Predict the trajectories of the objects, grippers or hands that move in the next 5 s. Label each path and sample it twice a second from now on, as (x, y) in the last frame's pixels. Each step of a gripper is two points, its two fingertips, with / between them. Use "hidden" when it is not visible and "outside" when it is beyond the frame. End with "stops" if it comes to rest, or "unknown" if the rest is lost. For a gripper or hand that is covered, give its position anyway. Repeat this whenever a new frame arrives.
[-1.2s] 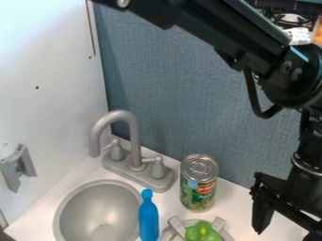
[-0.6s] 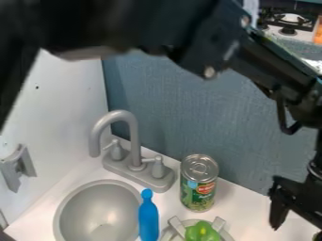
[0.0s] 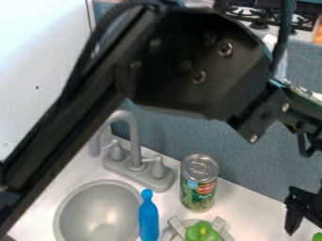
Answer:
black robot gripper: (290, 234)/(320, 239) (296, 239)/(320, 239) (297, 239)/(320, 239) (303, 239)/(320, 239) outside outside outside outside outside outside (263, 236)/(313, 239)

